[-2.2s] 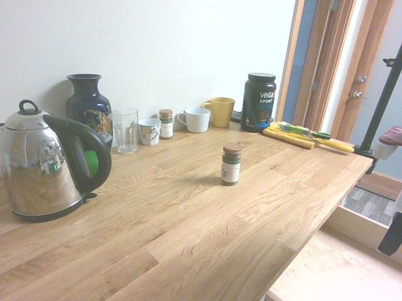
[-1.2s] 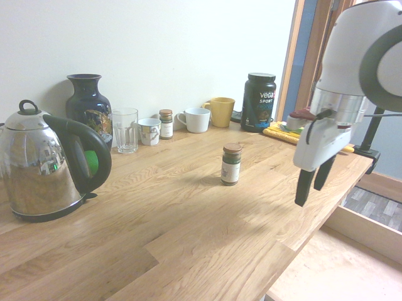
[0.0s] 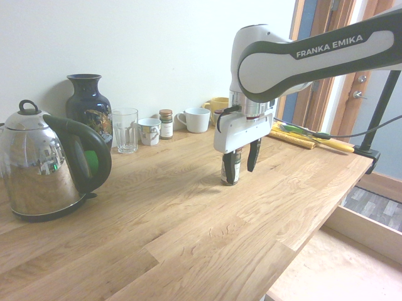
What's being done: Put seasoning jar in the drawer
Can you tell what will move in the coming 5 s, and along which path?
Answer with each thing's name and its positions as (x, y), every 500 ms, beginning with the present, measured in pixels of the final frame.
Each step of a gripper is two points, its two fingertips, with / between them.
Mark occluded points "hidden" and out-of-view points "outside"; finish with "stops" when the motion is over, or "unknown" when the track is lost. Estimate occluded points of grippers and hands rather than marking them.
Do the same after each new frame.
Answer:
white robot gripper with black fingers: (231, 183)/(250, 171) (229, 182)/(245, 172) (236, 183)/(245, 177) (244, 184)/(248, 181) (251, 181)/(255, 179) (249, 175)/(255, 172) (241, 173)/(253, 166) (233, 171)/(250, 161) (227, 175)/(246, 163) (223, 182)/(241, 171) (222, 184)/(238, 175)

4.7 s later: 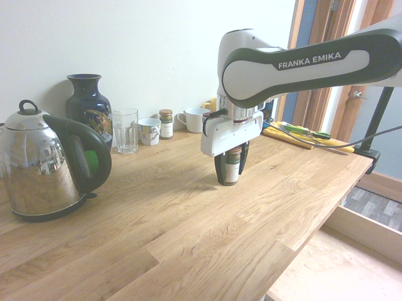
seasoning jar with copper lid: (231, 165) (230, 165) (232, 167) (252, 171) (271, 176) (304, 196) (347, 227) (390, 257) hidden hidden hidden
white robot gripper with black fingers: (222, 184)/(239, 174) (221, 184)/(237, 175) (225, 184)/(239, 176) (243, 189)/(258, 181) (260, 193)/(276, 186) (295, 215)/(309, 206) (341, 247)/(351, 237) (387, 279)/(394, 268) outside outside outside

